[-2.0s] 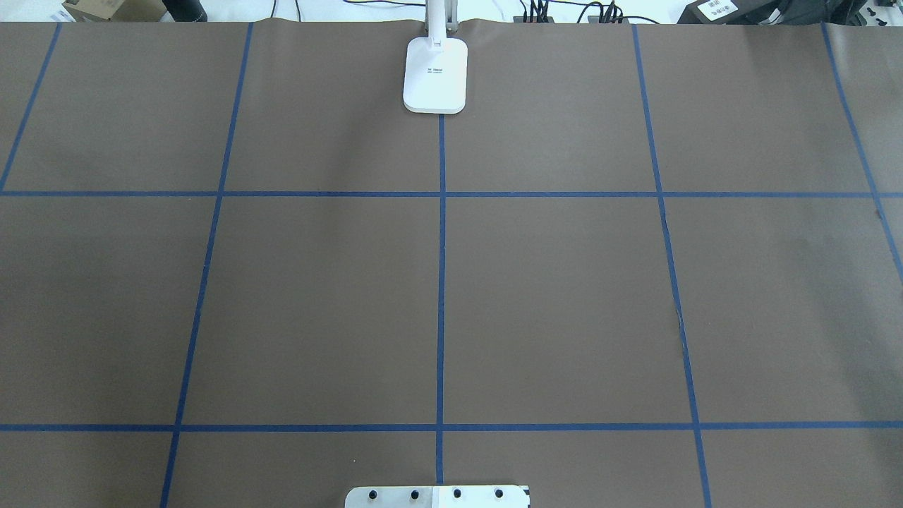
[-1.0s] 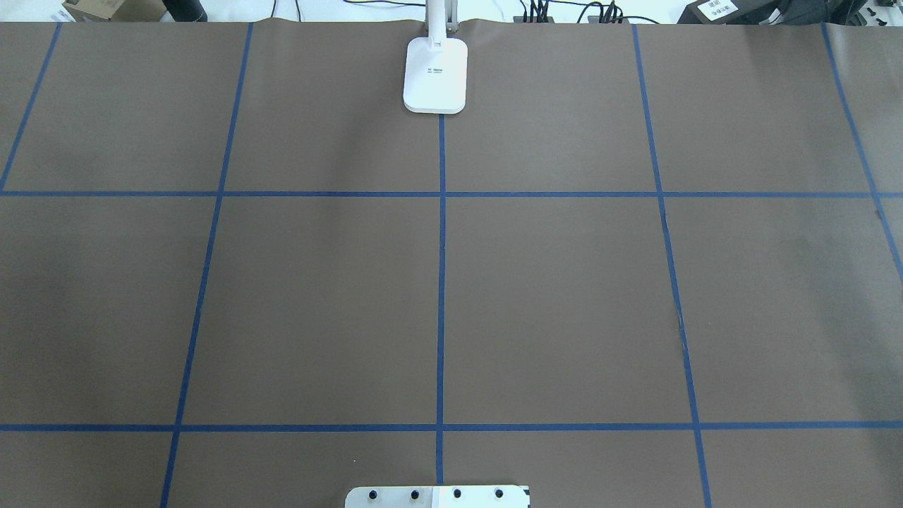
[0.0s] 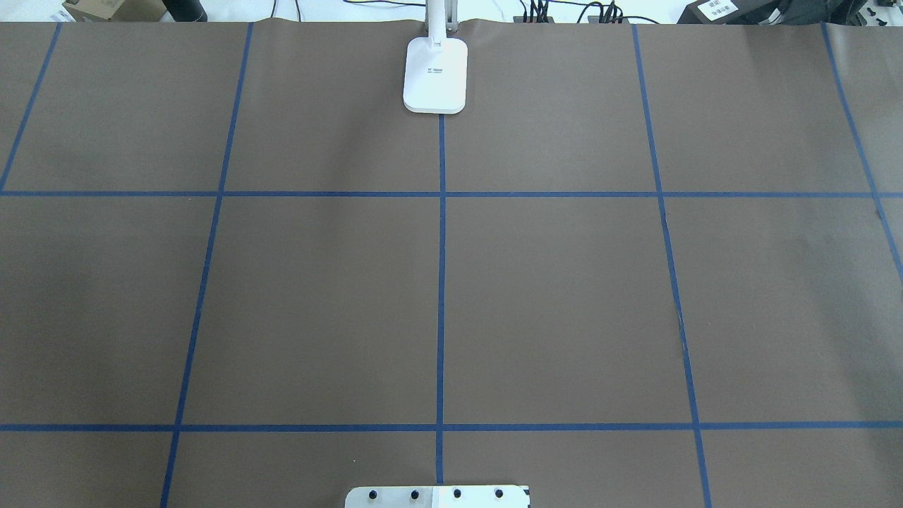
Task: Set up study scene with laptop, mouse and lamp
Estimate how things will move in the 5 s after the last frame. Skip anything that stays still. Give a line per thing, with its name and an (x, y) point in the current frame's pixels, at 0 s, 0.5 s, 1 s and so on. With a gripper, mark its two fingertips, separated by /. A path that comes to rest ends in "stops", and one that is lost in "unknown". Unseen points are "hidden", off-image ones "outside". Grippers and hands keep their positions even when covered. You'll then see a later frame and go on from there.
grey open laptop: hidden hidden hidden hidden hidden hidden (141, 220) (181, 238) (257, 271) (283, 285) (296, 287)
robot's left gripper: outside outside outside outside outside outside outside (133, 121)/(134, 118) (214, 171)/(215, 168) (247, 194)/(247, 192) (259, 189)/(259, 186)

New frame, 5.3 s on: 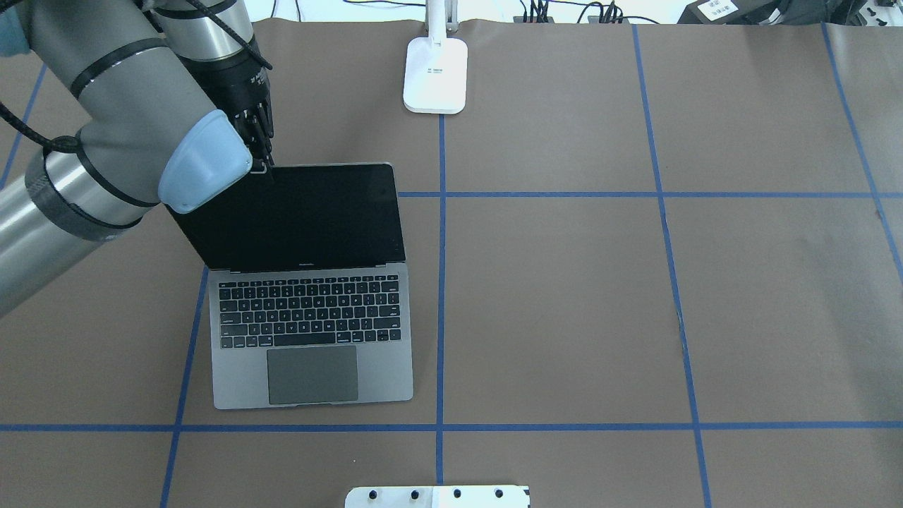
grey open laptop: (302, 282) (306, 272) (310, 260) (315, 246) (319, 233) stops
robot's left gripper: (268, 181)/(269, 178) (278, 167)/(279, 165) (285, 150)/(286, 148) (299, 137)/(300, 135) (302, 135)/(303, 133) (305, 132)/(306, 130) (302, 138)/(305, 127) (295, 147)/(303, 105) (283, 137)/(292, 92) (224, 131)/(241, 80) (129, 120)/(165, 66)

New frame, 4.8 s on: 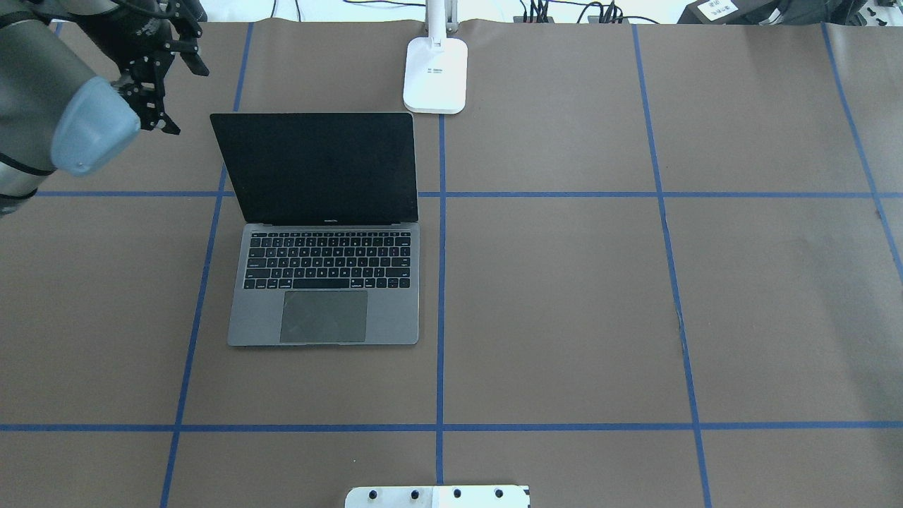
robot's left gripper: (166, 127)/(194, 73) (92, 124)/(136, 70) (78, 139)/(133, 88) (73, 181)/(138, 144) (56, 198)/(124, 170) (55, 200)/(123, 173) (58, 199)/(126, 172) (60, 200)/(128, 173) (61, 199)/(129, 172) (65, 200)/(134, 173) (83, 205)/(150, 177)

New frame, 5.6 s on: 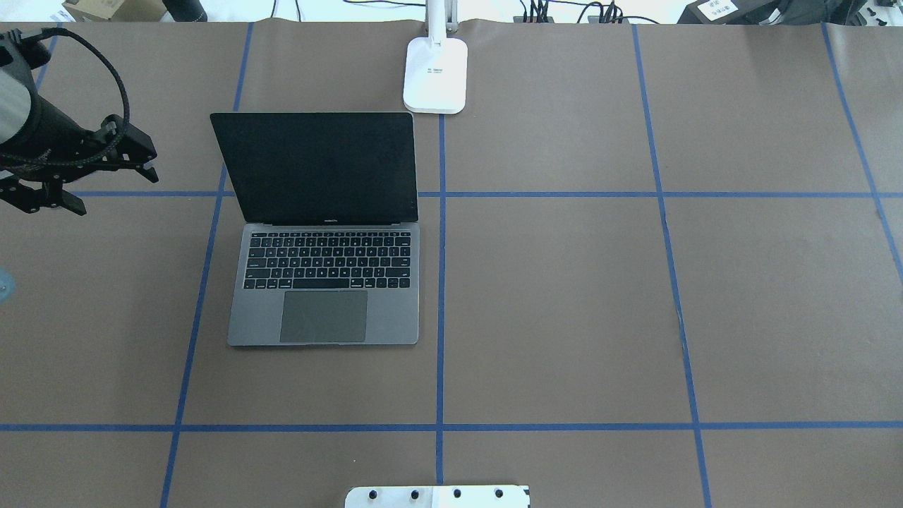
black mouse pad: hidden hidden hidden hidden hidden hidden hidden hidden (714, 350) (656, 328) (609, 312)
robot's left gripper: (86, 206)/(152, 177) (85, 206)/(152, 177) (86, 207)/(153, 178) (88, 208)/(155, 179) (86, 207)/(153, 179) (78, 203)/(145, 176) (73, 206)/(140, 179) (53, 218)/(122, 194) (29, 228)/(101, 211) (2, 228)/(76, 214) outside/(64, 211)
robot's right gripper: outside outside outside outside outside outside (889, 321)/(889, 321) (778, 315)/(778, 315) (714, 309)/(715, 309) (650, 288)/(651, 288) (585, 273)/(585, 273)

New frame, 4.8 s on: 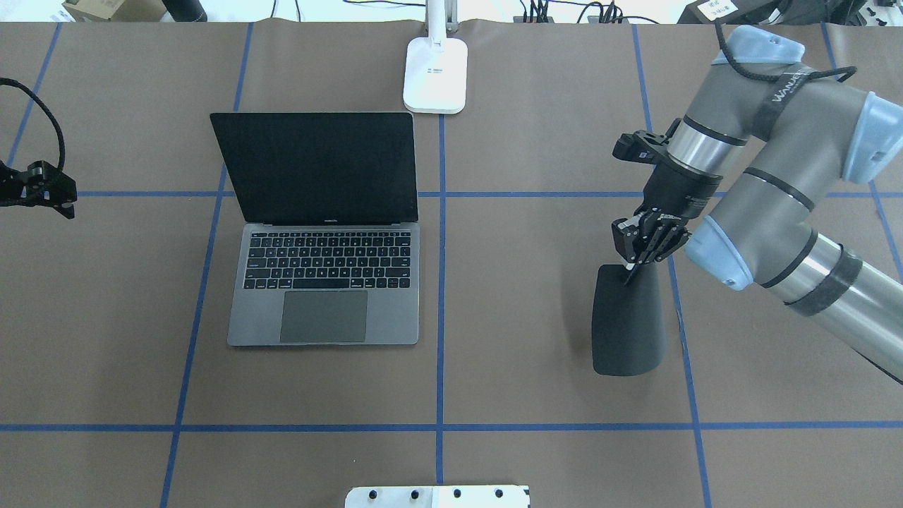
black mouse pad: (628, 317) (584, 304) (554, 298) (535, 296) (525, 294) (521, 293) (518, 292) (519, 293) stops
robot's right gripper: (613, 278)/(613, 278) (559, 269)/(559, 269) (532, 262)/(532, 262) (508, 261)/(508, 261) (490, 261)/(490, 261) (487, 258)/(488, 258) (485, 259)/(486, 259) (486, 259)/(486, 259) (489, 260)/(489, 260) (481, 260)/(496, 259) (470, 250)/(509, 247)

